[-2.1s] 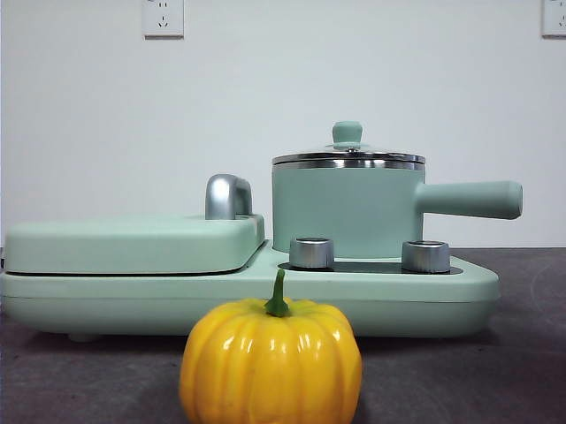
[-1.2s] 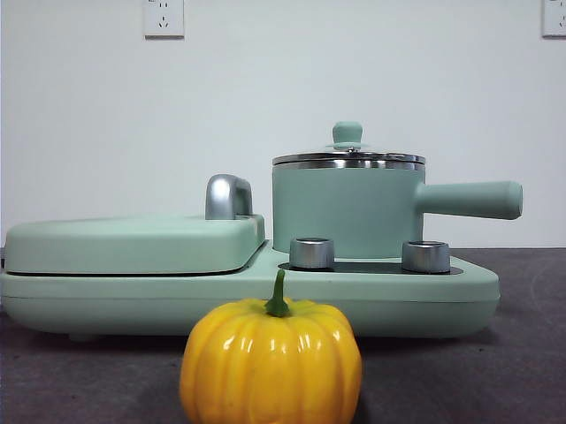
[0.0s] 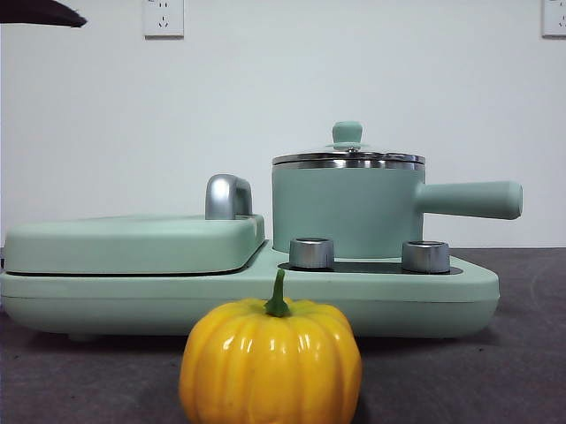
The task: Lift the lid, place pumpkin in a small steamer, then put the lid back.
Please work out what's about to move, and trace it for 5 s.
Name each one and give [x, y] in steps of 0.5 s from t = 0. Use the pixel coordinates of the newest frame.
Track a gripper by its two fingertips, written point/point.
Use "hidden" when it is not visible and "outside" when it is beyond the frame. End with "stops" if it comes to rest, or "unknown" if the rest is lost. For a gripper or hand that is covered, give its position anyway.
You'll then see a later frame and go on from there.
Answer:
glass lid with green knob: [348, 149] [348, 149] [348, 149] [348, 149] [348, 149] [348, 148] [328, 130] [238, 85] [175, 77] [164, 77] [163, 77]
left gripper: [85, 23]/[111, 0] [169, 39]/[208, 0] [273, 68]/[329, 26] [320, 129]/[378, 101] [330, 145]/[371, 137] [338, 141]/[367, 137] [317, 119]/[347, 113] [229, 72]/[257, 67] [169, 63]/[197, 60] [159, 64]/[185, 61] [158, 64]/[185, 61]
right gripper: outside outside outside outside outside outside outside [399, 17]/[475, 48] [282, 132]/[396, 193] [220, 258]/[352, 283] [191, 321]/[340, 326]

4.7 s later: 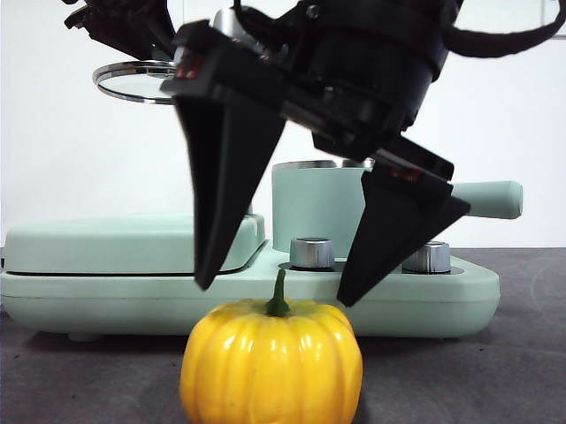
yellow pumpkin: [271, 362] [271, 362] [271, 362] [262, 317] [283, 128] [329, 121] [348, 179] hidden hidden hidden hidden
right gripper: [203, 288]/[345, 304] [181, 349]/[336, 345] [179, 407]/[345, 370] [182, 348]/[334, 312] [226, 138]/[338, 145] [293, 133]/[366, 133] [318, 192]/[380, 192] [315, 210]/[378, 210] [308, 216]/[379, 216] [297, 175]/[366, 176] [318, 56]/[388, 71]

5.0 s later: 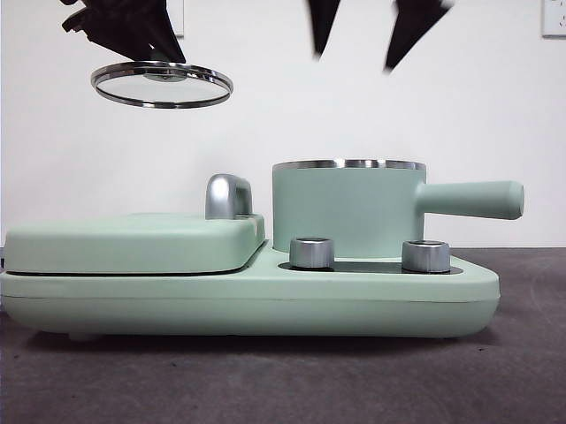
glass lid with green knob: [162, 79] [207, 73] [261, 55] [310, 74] [337, 113] [351, 140] [348, 148] stops
left gripper: [157, 65]/[184, 63] [200, 56]/[228, 52] [253, 38]/[282, 32] [301, 59]/[330, 52] [326, 100]/[355, 94] [340, 129]/[369, 123] [339, 141]/[367, 138] [336, 138]/[366, 132] [295, 58]/[340, 33] outside outside

